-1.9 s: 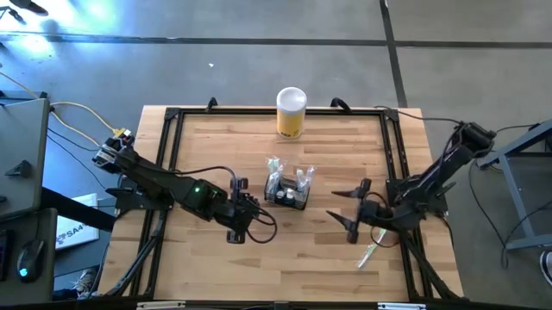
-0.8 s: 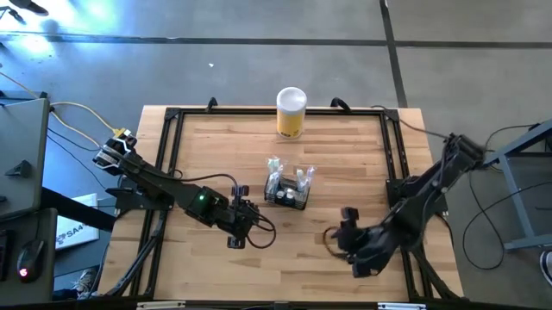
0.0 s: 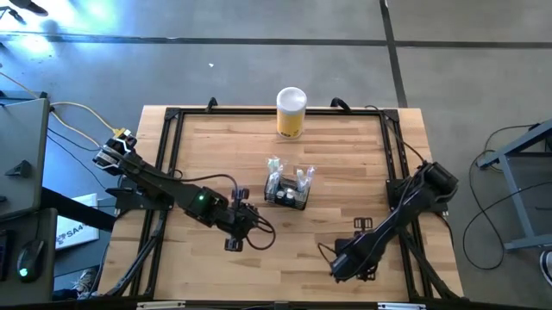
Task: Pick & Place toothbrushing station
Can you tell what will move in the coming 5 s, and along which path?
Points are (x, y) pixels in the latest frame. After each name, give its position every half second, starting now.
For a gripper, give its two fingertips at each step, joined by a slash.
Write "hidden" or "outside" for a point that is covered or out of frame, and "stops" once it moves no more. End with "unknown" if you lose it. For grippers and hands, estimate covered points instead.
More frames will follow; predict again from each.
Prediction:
wrapped green toothbrush: hidden hidden hidden (365, 254) (345, 266) (326, 278) (310, 271) (297, 255) (300, 254) (297, 250) (295, 245)
robot's left gripper: (254, 217)/(253, 226) (254, 218)/(253, 227) (254, 218)/(253, 227) (255, 218)/(254, 227) (267, 216)/(266, 225) (286, 243)/(282, 253) (298, 237)/(294, 246) (300, 233)/(295, 242) (298, 237)/(292, 246) stops
robot's right gripper: (365, 251)/(365, 242) (369, 258)/(368, 250) (366, 258)/(364, 251) (348, 241)/(348, 240) (316, 242)/(316, 241) (320, 293)/(320, 293) (313, 292)/(313, 292) (299, 273)/(299, 273) (299, 269)/(299, 269) (295, 264)/(295, 265) (295, 264)/(295, 264)

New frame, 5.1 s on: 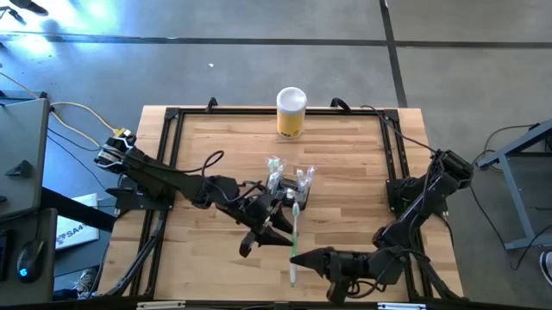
wrapped green toothbrush: (294, 245) (294, 240) (294, 241) (294, 242) (293, 244) (293, 245) (293, 245) (293, 243) (294, 240) (290, 241) (281, 216)
robot's left gripper: (298, 236)/(293, 245) (300, 232)/(295, 241) (299, 233)/(295, 242) (299, 234)/(294, 243) (298, 236)/(293, 244) (296, 239)/(295, 242) (296, 239)/(295, 241) (296, 239)/(295, 240) (295, 240)/(295, 240) (293, 238)/(293, 238) (284, 212)/(284, 212)
robot's right gripper: (292, 260)/(292, 260) (289, 253)/(289, 253) (289, 254)/(289, 254) (291, 256)/(291, 255) (288, 256)/(288, 256) (289, 257)/(288, 257) (289, 256)/(288, 255) (290, 252)/(288, 249) (294, 252)/(293, 249) (304, 246)/(305, 242) (311, 236)/(312, 232)

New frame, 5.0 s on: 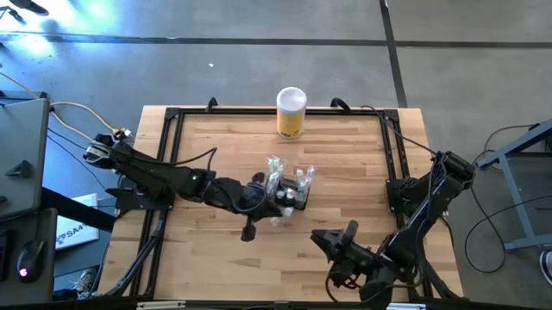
wrapped green toothbrush: (281, 216) (260, 201) (260, 187) (265, 183) (271, 178) stops
robot's left gripper: (284, 212)/(284, 212) (264, 200)/(264, 200) (261, 185)/(261, 185) (267, 182)/(267, 182) (269, 182)/(269, 183) (271, 185)/(271, 185) (270, 183)/(271, 188) (268, 179)/(271, 190) (258, 172)/(262, 185) (226, 161)/(226, 162) (218, 159)/(218, 159)
robot's right gripper: (311, 236)/(312, 232) (314, 238)/(314, 233) (308, 231)/(308, 226) (306, 231)/(306, 226) (306, 231)/(306, 226) (306, 233)/(306, 227) (306, 231)/(306, 226) (306, 231)/(306, 225) (311, 227)/(311, 222) (346, 196)/(346, 195) (351, 192)/(351, 192)

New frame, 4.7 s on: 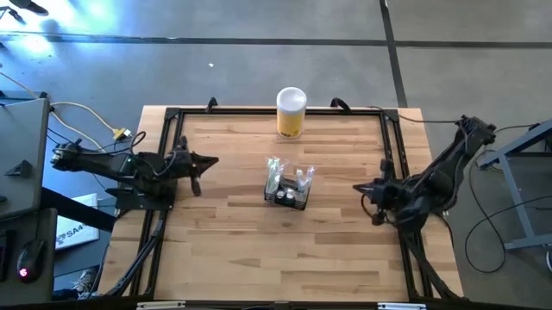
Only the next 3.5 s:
robot's left gripper: (220, 159)/(220, 159) (218, 160)/(218, 160) (216, 167)/(216, 167) (217, 178)/(217, 178) (215, 196)/(215, 196) (217, 196)/(217, 196) (218, 192)/(218, 192) (219, 190)/(219, 190)

